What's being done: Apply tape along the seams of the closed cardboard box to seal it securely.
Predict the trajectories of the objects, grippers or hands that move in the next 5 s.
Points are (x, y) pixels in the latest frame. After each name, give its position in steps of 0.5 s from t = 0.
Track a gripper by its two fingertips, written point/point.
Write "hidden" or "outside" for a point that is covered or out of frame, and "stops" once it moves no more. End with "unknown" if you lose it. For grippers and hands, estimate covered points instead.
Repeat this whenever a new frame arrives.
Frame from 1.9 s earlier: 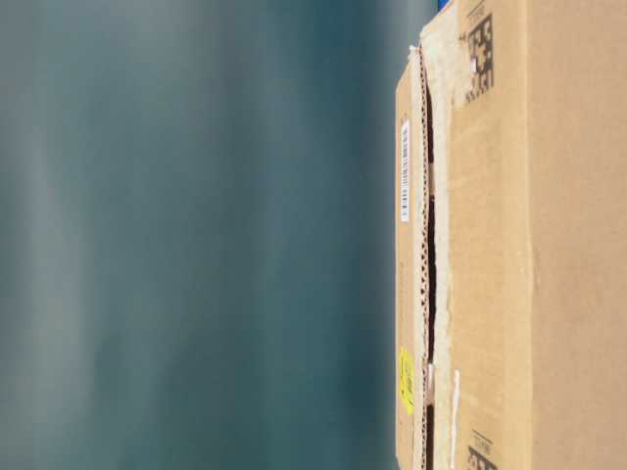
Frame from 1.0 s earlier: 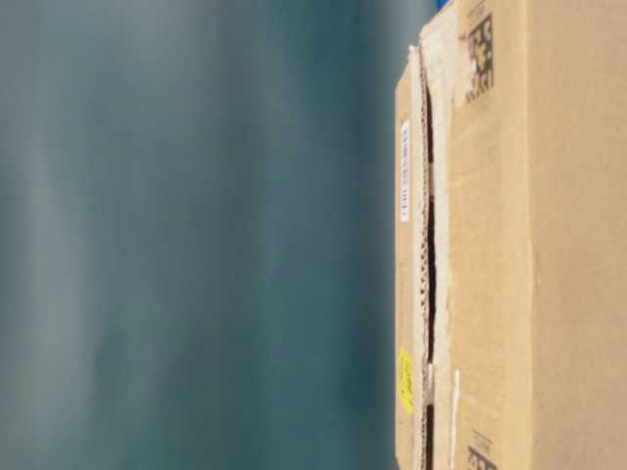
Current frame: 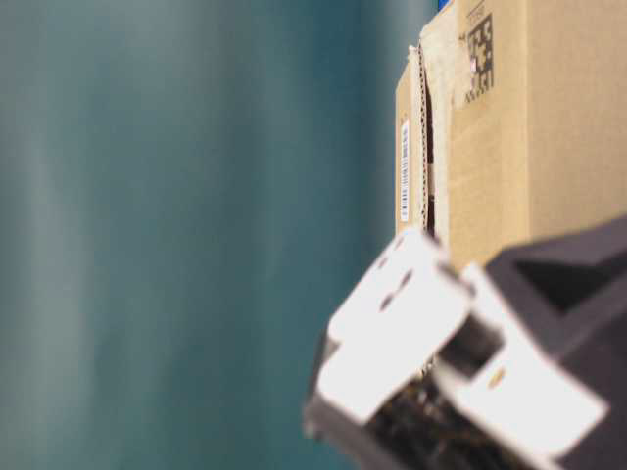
strip of tan tape: hidden hidden hidden (593, 94) (399, 150) (291, 197) (393, 235) (425, 254) stops
robot's left gripper: outside outside outside outside (225, 208)/(239, 214) (175, 244)/(185, 248) (302, 254)/(310, 258) (364, 294)/(371, 299) (383, 310)/(390, 316) stops
robot's right gripper: outside outside outside outside outside outside outside outside outside (140, 25)/(170, 53) (204, 192)/(224, 189)

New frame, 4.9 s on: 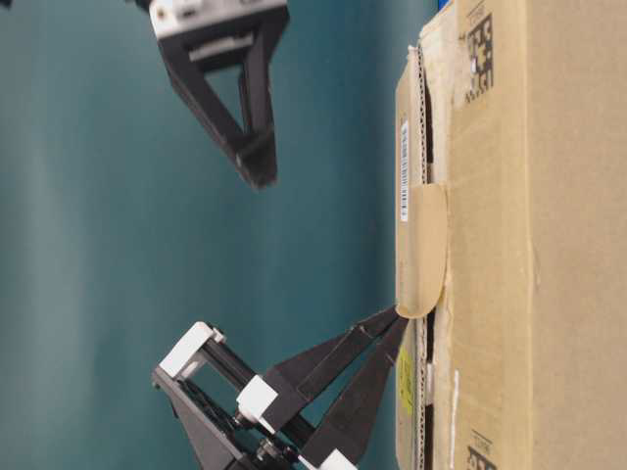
strip of tan tape: (427, 253) (428, 254) (430, 256) (430, 263) (428, 266) (428, 268) (428, 269) (427, 270) (429, 270) (434, 270) (440, 270)
robot's left gripper: (385, 311)/(392, 317) (381, 311)/(388, 317) (379, 312)/(386, 317) (384, 318)/(415, 348) (335, 282)/(410, 354) (356, 310)/(419, 396) (297, 289)/(370, 365) (177, 323)/(204, 341) (294, 280)/(296, 281) (384, 248)/(387, 248) (444, 319)/(447, 319)
robot's right gripper: (193, 170)/(215, 170) (284, 234)/(295, 224) (375, 248)/(371, 235) (385, 249)/(379, 235) (385, 249)/(379, 235) (385, 249)/(379, 235) (348, 218)/(348, 211) (192, 188)/(207, 186) (260, 264)/(264, 258) (346, 282)/(346, 275) (393, 235)/(391, 231)

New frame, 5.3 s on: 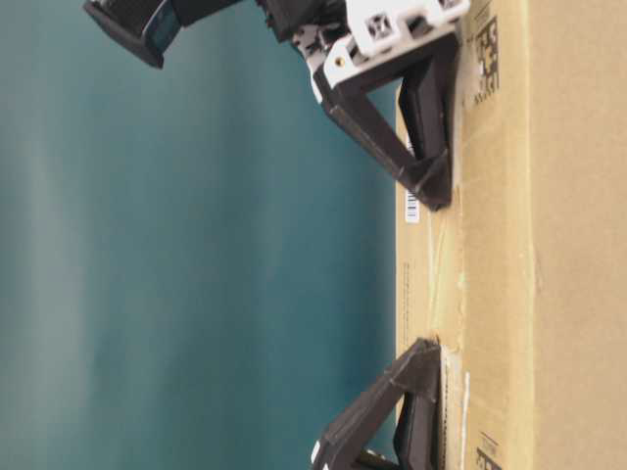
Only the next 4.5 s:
robot's left gripper: (449, 370)/(451, 370) (352, 344)/(353, 344) (426, 262)/(429, 262) (471, 312)/(474, 313) (482, 375)/(485, 377) (385, 369)/(387, 371) outside outside outside outside
robot's right gripper: (404, 196)/(401, 194) (264, 190)/(270, 190) (340, 282)/(341, 276) (411, 263)/(409, 256) (434, 177)/(432, 175) (246, 152)/(254, 155) outside outside outside outside

